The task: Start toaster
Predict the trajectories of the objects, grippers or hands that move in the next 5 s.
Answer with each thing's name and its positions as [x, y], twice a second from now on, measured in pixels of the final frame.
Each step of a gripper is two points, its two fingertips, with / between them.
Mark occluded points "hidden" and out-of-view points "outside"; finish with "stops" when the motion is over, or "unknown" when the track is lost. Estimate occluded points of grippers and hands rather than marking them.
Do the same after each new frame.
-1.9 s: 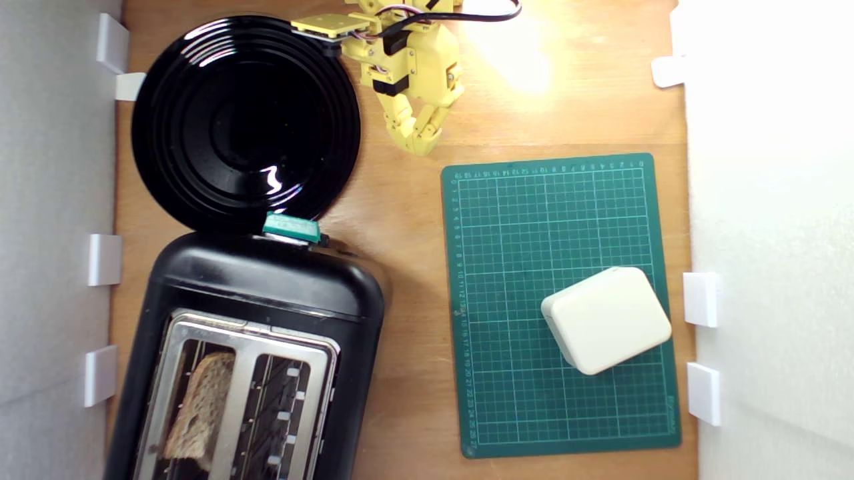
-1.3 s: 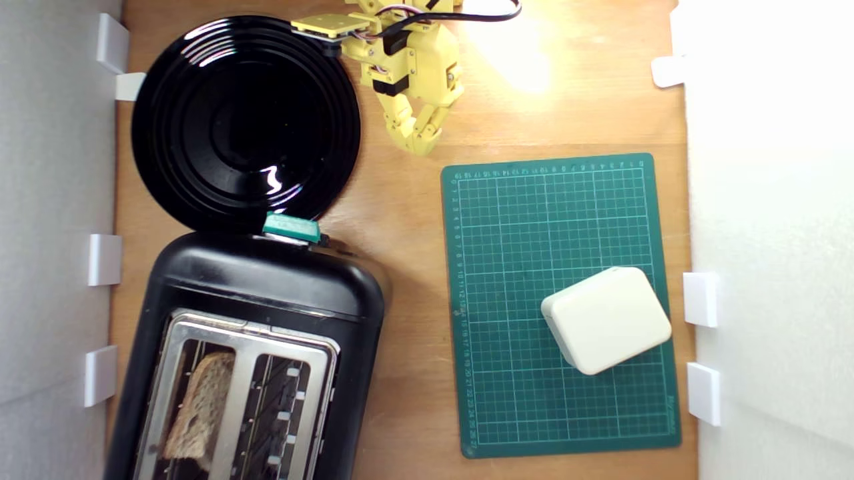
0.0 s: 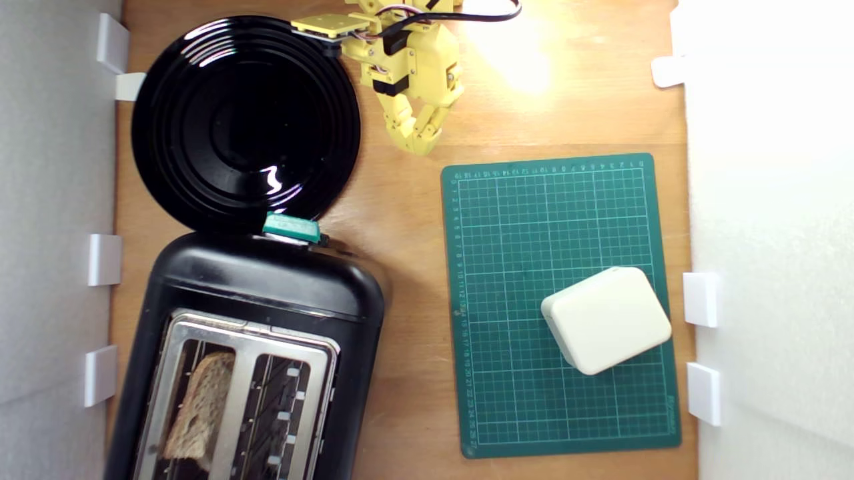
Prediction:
slice of bread: [200, 407] [200, 407] [200, 407] [200, 407] [200, 407] [200, 407] [200, 407] [200, 407] [202, 406] [209, 402] [218, 396]
yellow robot gripper: [407, 148]/[419, 152] [403, 149]/[415, 153] [394, 147]/[406, 151] [362, 146]/[376, 150] [321, 161]/[334, 165] [297, 181]/[312, 186] [280, 205]/[295, 210] [279, 223]/[294, 227] [283, 230]/[297, 234] [285, 233]/[298, 237] [291, 235]/[304, 238]

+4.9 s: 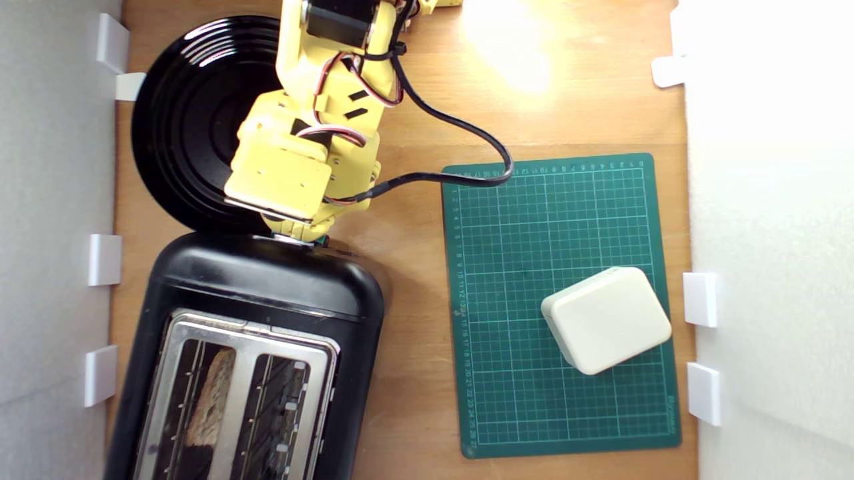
yellow robot gripper: [290, 236]/[303, 239] [296, 232]/[309, 235] [300, 235]/[312, 238] [299, 239]/[311, 241] [299, 239]/[311, 241] [299, 239]/[311, 241] [303, 225]/[315, 229] [302, 216]/[315, 221] [342, 185]/[357, 190] [380, 163]/[396, 167] [398, 158]/[412, 160]

